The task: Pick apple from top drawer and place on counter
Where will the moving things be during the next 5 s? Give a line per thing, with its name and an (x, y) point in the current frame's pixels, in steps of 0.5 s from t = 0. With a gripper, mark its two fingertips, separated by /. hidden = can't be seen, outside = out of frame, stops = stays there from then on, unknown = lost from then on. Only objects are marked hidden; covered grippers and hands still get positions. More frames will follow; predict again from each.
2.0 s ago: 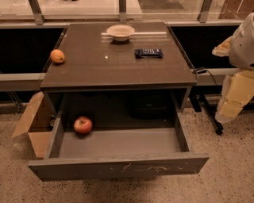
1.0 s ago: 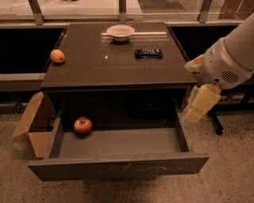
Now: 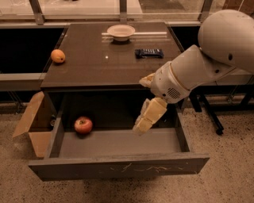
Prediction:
red apple: (83, 125) (83, 125) (83, 125) (83, 125) (83, 125) (83, 125) (83, 125) (83, 125) (83, 125) (84, 122) (86, 119)
robot gripper: (136, 133)/(140, 82) (130, 138)/(136, 89) (118, 145)/(128, 101) (107, 148)/(120, 108) (100, 147)/(114, 108) (92, 143)/(104, 104) (83, 144)/(92, 105) (78, 146)/(88, 109) (73, 144)/(84, 112) (76, 138)/(84, 110) (78, 132)/(85, 107)

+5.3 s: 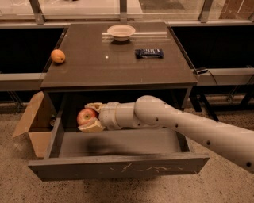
red apple: (87, 117) (93, 112) (91, 97) (86, 78) (81, 62) (76, 47) (75, 39) (76, 39) (77, 41) (85, 47) (89, 52)
robot gripper: (79, 128)/(85, 106) (84, 123)/(90, 100) (82, 109)/(88, 84) (76, 91)/(82, 65) (71, 75)/(79, 49) (66, 58)/(75, 33) (63, 49)/(75, 27) (65, 49)/(77, 28) (66, 49)/(79, 30) (74, 52)/(88, 38) (78, 56)/(93, 43)

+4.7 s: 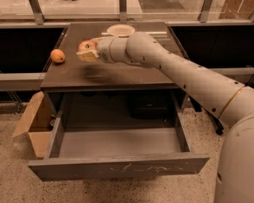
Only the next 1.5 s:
red apple: (88, 49) (90, 53) (92, 55) (92, 56)
robot gripper: (77, 54)/(91, 40) (79, 56)/(94, 44) (80, 58)/(97, 44) (79, 59)/(100, 44)

